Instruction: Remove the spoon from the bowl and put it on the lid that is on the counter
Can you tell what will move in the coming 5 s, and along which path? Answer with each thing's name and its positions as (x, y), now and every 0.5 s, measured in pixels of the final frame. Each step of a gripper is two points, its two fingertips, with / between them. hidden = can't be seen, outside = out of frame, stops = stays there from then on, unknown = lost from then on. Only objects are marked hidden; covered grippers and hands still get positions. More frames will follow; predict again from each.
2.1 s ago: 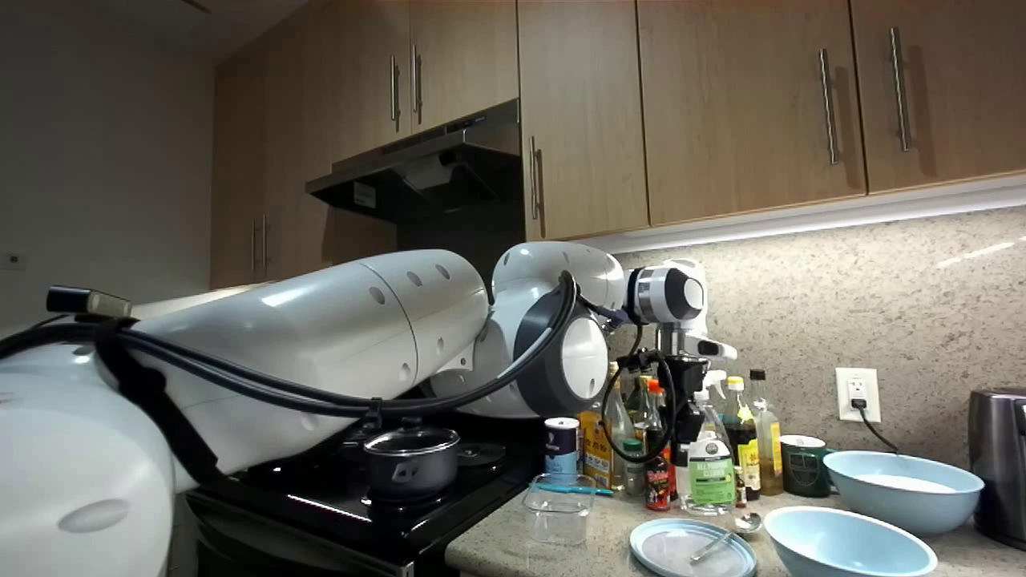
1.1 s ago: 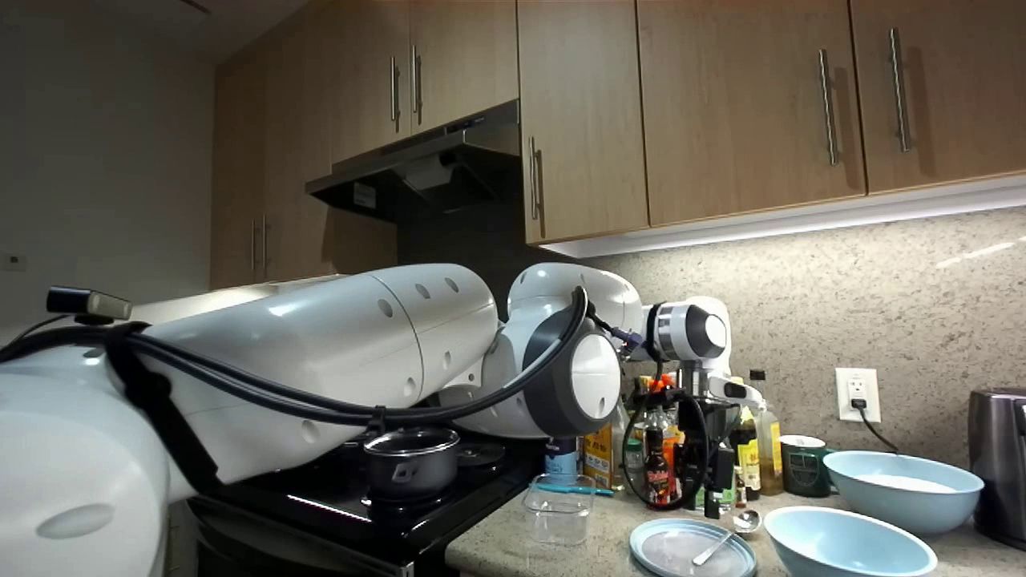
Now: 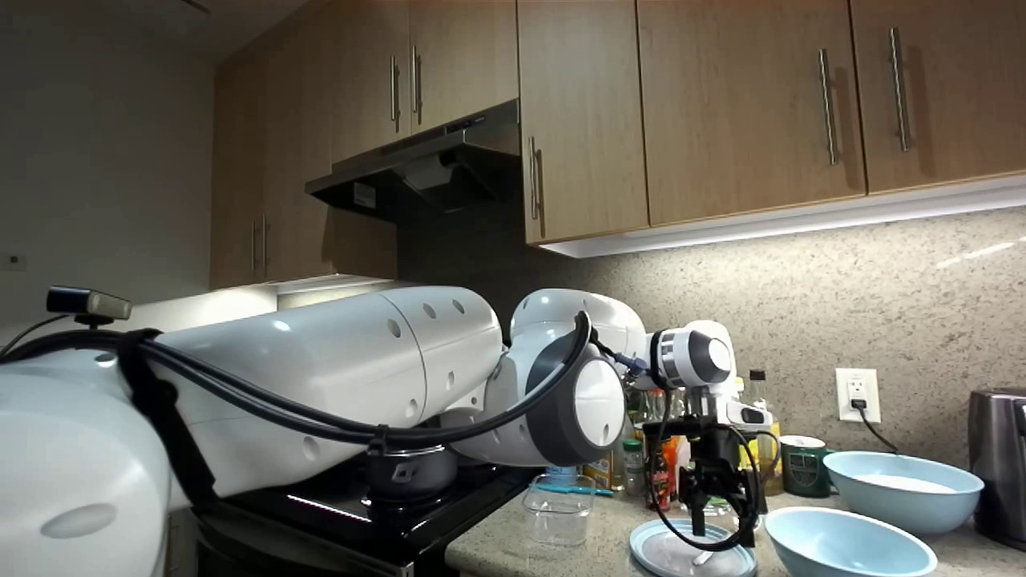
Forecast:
light blue bowl: (848, 547) (851, 548) (864, 549) (882, 551) stops
gripper: (746, 546)/(702, 536) (749, 543)/(701, 533) (761, 557)/(705, 543) (750, 545)/(697, 533) (730, 548)/(679, 535) (701, 556)/(657, 543) (715, 555)/(672, 542) (719, 557)/(670, 542) (729, 556)/(678, 541) (734, 550)/(683, 536) (712, 547)/(668, 524)

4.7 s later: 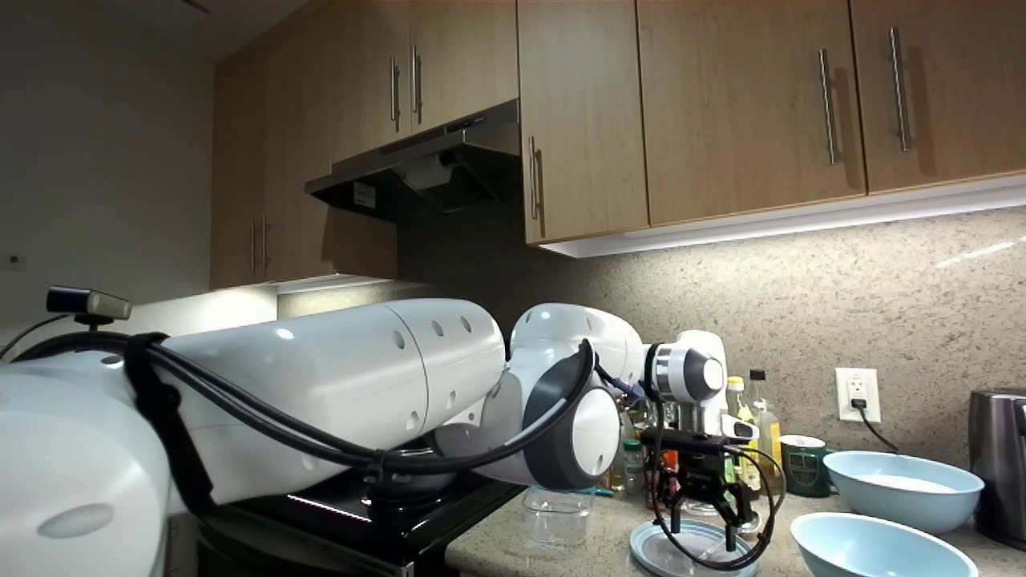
gripper: (729, 550)/(678, 534) (717, 543)/(676, 517) (736, 545)/(695, 517) (715, 550)/(678, 525) (703, 553)/(684, 541) (701, 551)/(695, 547) (670, 549)/(667, 547) (666, 551)/(661, 548) (685, 554)/(658, 538) (714, 550)/(669, 524) (727, 555)/(683, 529)

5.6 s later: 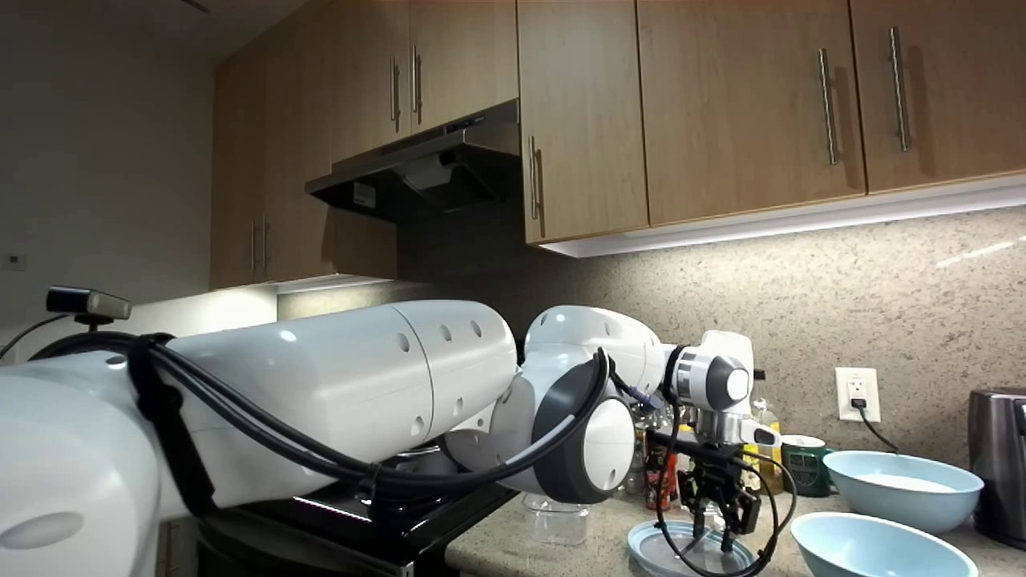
metal spoon: (720, 539) (721, 540) (715, 535) (708, 529) (706, 533) (710, 533) (715, 519) (713, 518) (705, 521) (696, 524) (692, 526)
gripper: (726, 552)/(699, 538) (716, 546)/(711, 543) (710, 543)/(705, 540) (699, 536)/(694, 534) (698, 540)/(694, 538) (704, 544)/(699, 541) (708, 525)/(704, 523) (707, 526)/(703, 523) (690, 526)/(686, 524) (682, 533)/(679, 531) (681, 540)/(678, 539)

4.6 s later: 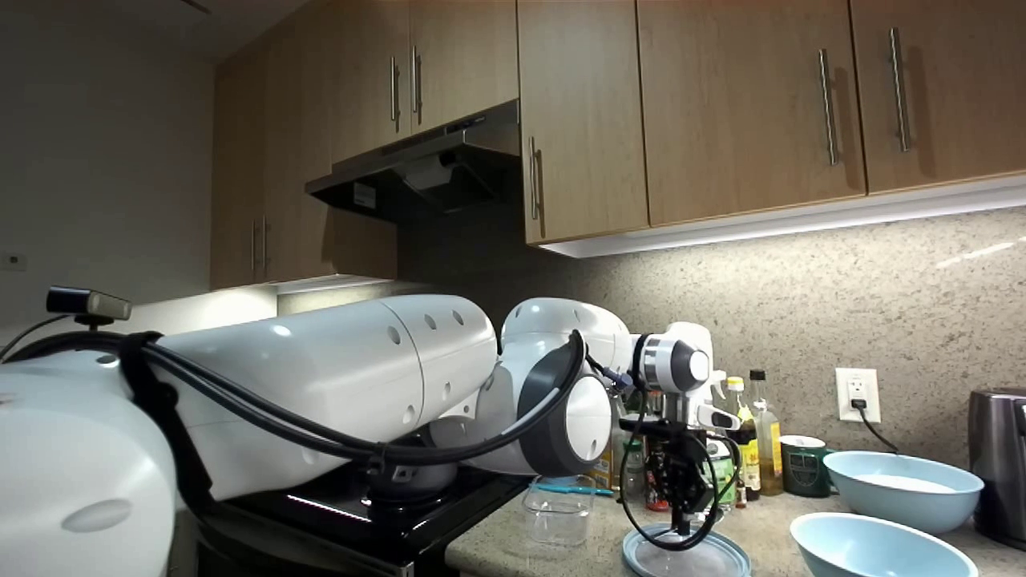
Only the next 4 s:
metal spoon: (694, 524) (691, 526) (688, 527) (686, 537) (675, 538) (669, 535) (669, 521) stops
round light blue lid: (686, 555) (686, 555) (686, 555) (684, 555) (671, 551) (661, 550) (651, 532) stops
gripper: (683, 534)/(679, 532) (679, 541)/(676, 539) (679, 538)/(676, 536) (676, 549)/(673, 547) (665, 546)/(663, 545) (656, 549)/(647, 542) (667, 535)/(653, 519) (680, 513)/(668, 491) (683, 502)/(672, 478)

